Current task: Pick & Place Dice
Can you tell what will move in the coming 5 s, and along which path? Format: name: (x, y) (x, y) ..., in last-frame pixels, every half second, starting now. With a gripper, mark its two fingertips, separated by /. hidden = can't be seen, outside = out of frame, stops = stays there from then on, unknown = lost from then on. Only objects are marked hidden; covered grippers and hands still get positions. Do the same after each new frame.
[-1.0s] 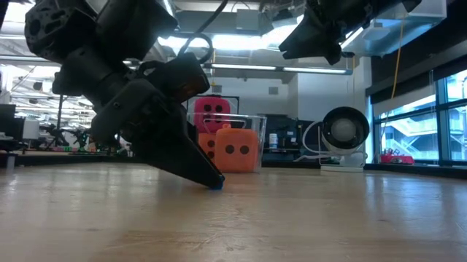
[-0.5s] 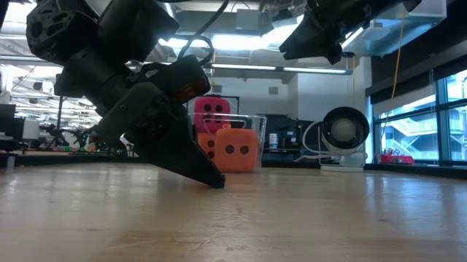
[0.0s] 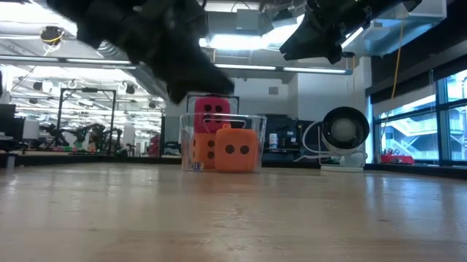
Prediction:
small blue die: (228, 89) (216, 98) (207, 117) (200, 144) (193, 165) (188, 166) stops
large orange die: (209, 151) (209, 151) (208, 151) (206, 151) (204, 151) (200, 150) stops
small dark die with white pips: (196, 166) (196, 166) (195, 166) (193, 165) (191, 165) (185, 166) stops
robot's left gripper: (232, 92)/(232, 90) (210, 96)/(211, 95) (205, 134)/(205, 134) (199, 146)/(200, 146) (199, 146)/(201, 146) (198, 138)/(202, 139) (182, 33)/(184, 26) (135, 14)/(134, 5) (125, 34)/(124, 26) (123, 39)/(122, 31) (122, 54)/(121, 46)
robot's right gripper: (281, 52)/(285, 58) (281, 52)/(285, 58) (281, 52)/(285, 58) (281, 51)/(285, 58) (281, 51)/(285, 58) (281, 51)/(285, 58) (318, 26)/(317, 36) (348, 34)/(344, 44) (349, 41)/(345, 52) (356, 49)/(351, 60) (366, 54)/(361, 65)

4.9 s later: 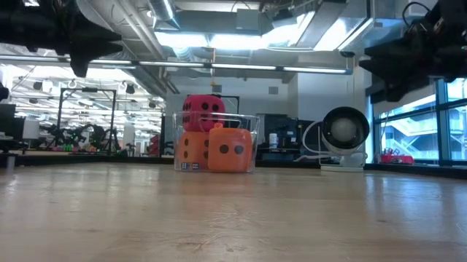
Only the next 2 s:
robot's left gripper: (122, 46)/(121, 38) (126, 71)/(125, 62) (126, 74)/(124, 65) (126, 70)/(124, 62) (126, 69)/(124, 61)
robot's right gripper: (365, 51)/(360, 62) (366, 57)/(361, 68) (367, 60)/(362, 70) stops

